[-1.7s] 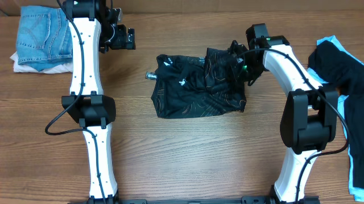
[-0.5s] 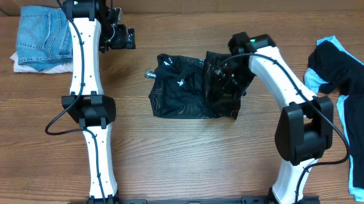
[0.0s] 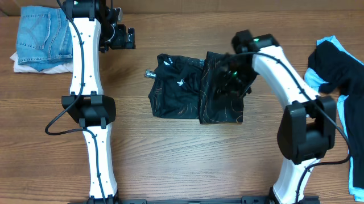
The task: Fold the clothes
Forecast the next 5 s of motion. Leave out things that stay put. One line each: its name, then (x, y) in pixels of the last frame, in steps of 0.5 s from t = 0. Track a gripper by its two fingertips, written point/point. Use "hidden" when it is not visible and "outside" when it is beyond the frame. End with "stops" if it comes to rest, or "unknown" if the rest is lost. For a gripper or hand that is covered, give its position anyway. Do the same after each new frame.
black patterned shirt: (198, 88) (198, 88) (198, 88) (198, 88) (198, 88) (198, 88) (199, 88) (200, 88) (195, 88) (173, 84) (151, 81)
robot's left gripper: (109, 50)/(135, 47) (117, 52)/(141, 49) (130, 64)/(151, 60) (140, 68)/(157, 65) (143, 71)/(159, 67) (151, 77)/(166, 72) (167, 82)/(181, 78) (172, 85)/(172, 85) (167, 84)/(167, 84) (118, 79)/(118, 79) (132, 64)/(133, 64)
robot's right gripper: (215, 98)/(225, 99) (220, 77)/(242, 82) (219, 75)/(241, 80) stops

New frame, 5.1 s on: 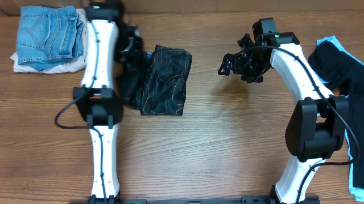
black patterned shirt: (155, 81) (168, 83) (175, 85) (178, 86) (181, 87) stops
robot's left gripper: (142, 64)/(142, 64) (170, 72)/(171, 72) (179, 75)/(180, 75) (178, 71)/(178, 71) (187, 74)/(190, 74) (191, 74)/(197, 75) (123, 59)/(140, 54) (144, 81)/(159, 77) (153, 83)/(166, 80) (162, 83)/(170, 81) (163, 83)/(169, 82)
robot's right gripper: (219, 74)/(241, 78) (219, 74)/(241, 78) (219, 73)/(240, 78) (228, 79)/(231, 79) (228, 78)/(230, 79) (224, 74)/(232, 77) (205, 65)/(215, 68) (180, 59)/(193, 58) (185, 59)/(197, 59) (185, 61)/(193, 62) (179, 64)/(186, 64)

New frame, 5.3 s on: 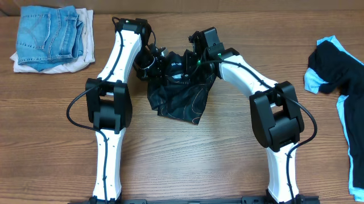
black patterned shirt: (181, 86) (188, 85) (197, 86) (203, 88) (206, 91) (207, 92) (207, 92) (207, 93) (207, 93) (207, 94) (207, 99)
robot's left gripper: (166, 84)/(166, 84) (172, 84)/(172, 84) (183, 93)/(183, 93) (178, 94)/(181, 95) (174, 97)/(181, 98) (179, 91)/(197, 96) (180, 94)/(195, 97) (177, 95)/(189, 97) (179, 96)/(186, 97) (180, 100)/(180, 100) (176, 104)/(176, 104)
robot's right gripper: (183, 66)/(183, 66) (198, 51)/(198, 51) (206, 52)/(207, 52) (230, 57)/(230, 57) (239, 74)/(251, 78) (230, 72)/(246, 76) (220, 71)/(233, 74) (218, 76)/(229, 78) (216, 84)/(223, 85) (227, 85)/(227, 85) (235, 89)/(235, 89)

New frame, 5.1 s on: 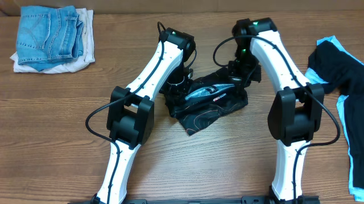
black patterned shirt: (208, 100) (212, 106) (213, 106) (214, 105) (214, 105) (214, 105) (214, 106) (214, 108) (213, 114) (212, 117) (212, 120)
robot's left gripper: (176, 104)/(176, 104) (175, 106)/(178, 107) (177, 105)/(184, 106) (194, 99)/(204, 103) (200, 102)/(211, 106) (198, 107)/(201, 108) (197, 107)/(197, 107) (203, 114)/(203, 114) (189, 126)/(198, 130) (182, 125)/(207, 135) (183, 122)/(208, 133)
robot's right gripper: (238, 90)/(239, 90) (250, 94)/(250, 94) (248, 94)/(256, 95) (241, 89)/(267, 92) (253, 84)/(278, 90) (255, 82)/(279, 89) (255, 80)/(278, 87) (255, 80)/(278, 87) (257, 79)/(280, 87) (254, 79)/(279, 87) (253, 76)/(279, 85)

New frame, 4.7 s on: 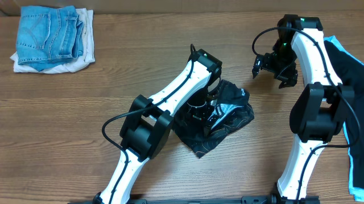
black patterned shirt: (212, 118) (212, 120) (212, 120) (212, 120) (212, 120) (212, 120) (212, 120) (211, 120) (205, 115) (206, 112) (206, 111)
robot's left gripper: (182, 125)/(207, 135) (184, 120)/(209, 131) (190, 107)/(214, 117) (175, 77)/(197, 83) (164, 69)/(186, 74) (144, 66)/(166, 67) (144, 66)/(166, 67) stops
robot's right gripper: (254, 79)/(279, 87) (253, 75)/(278, 84) (250, 77)/(274, 87) (247, 76)/(266, 87) (252, 91)/(252, 91) (263, 112)/(263, 112) (240, 136)/(241, 136) (236, 135)/(236, 136) (233, 121)/(233, 121) (236, 101)/(237, 102) (225, 83)/(239, 87)

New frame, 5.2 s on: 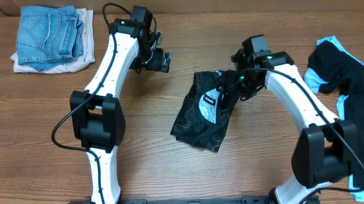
robot's right gripper: (217, 91)/(232, 93) (216, 103)/(226, 104) (216, 103)/(221, 103) (221, 104)/(221, 104) (231, 102)/(231, 102) (233, 112)/(244, 115) (217, 122)/(232, 125) (212, 138)/(226, 141) (218, 139)/(218, 139) (220, 136)/(221, 136) (224, 145)/(228, 147)

